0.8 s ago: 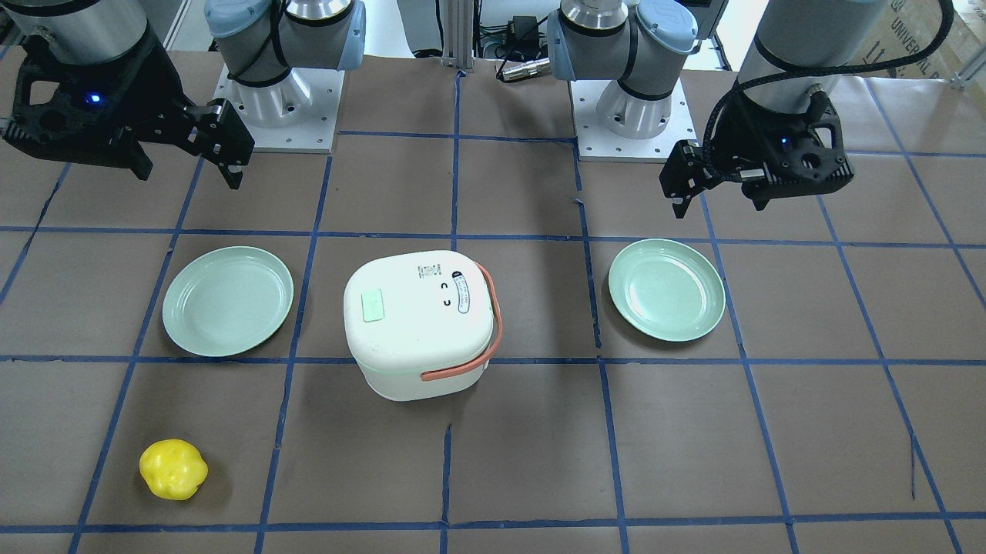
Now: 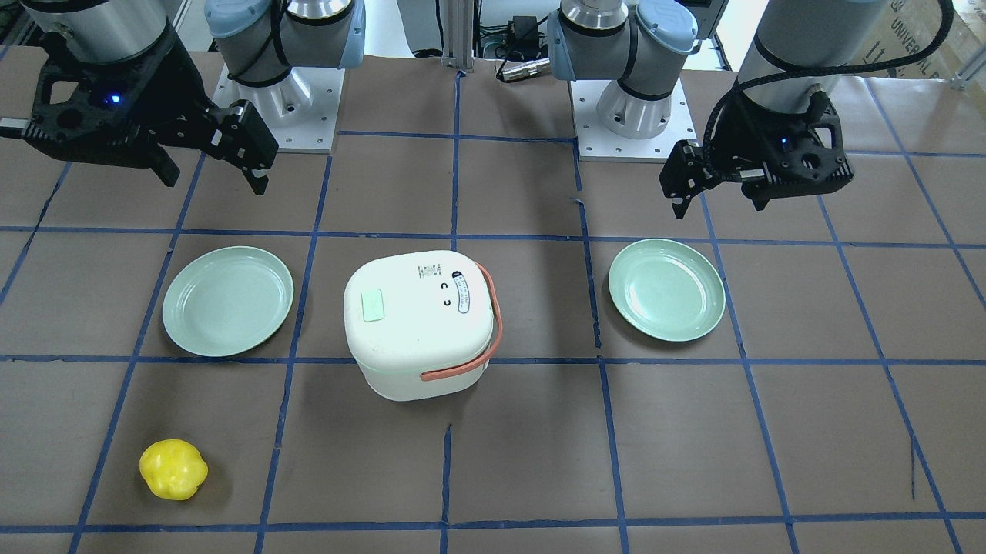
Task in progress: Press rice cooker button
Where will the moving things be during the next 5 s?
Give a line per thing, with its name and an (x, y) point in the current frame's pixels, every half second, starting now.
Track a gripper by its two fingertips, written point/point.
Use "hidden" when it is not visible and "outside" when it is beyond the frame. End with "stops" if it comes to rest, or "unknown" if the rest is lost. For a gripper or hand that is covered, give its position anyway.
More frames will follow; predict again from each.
white rice cooker lid: (419, 309) (419, 309) (419, 309) (419, 309) (419, 309) (419, 309) (419, 309) (419, 309) (419, 307) (449, 285) (485, 260)
robot's right gripper: (261, 190)/(179, 182) (353, 235)/(277, 231) (367, 274)/(341, 274) (363, 295)/(362, 295) (365, 306)/(364, 306) (368, 310)/(367, 310) (370, 313)/(368, 312) (370, 313)/(368, 313) (371, 313)/(367, 313) (374, 280)/(362, 279) (323, 240)/(250, 232)

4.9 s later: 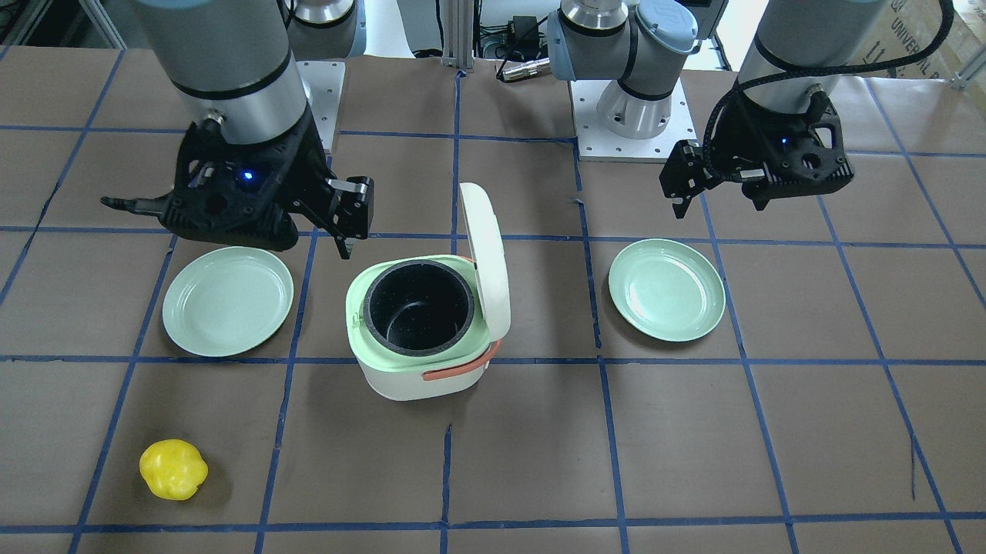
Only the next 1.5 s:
robot's right gripper: (341, 251)/(284, 244) (274, 222)/(190, 215) (269, 217)/(187, 214) (259, 214)/(177, 213)

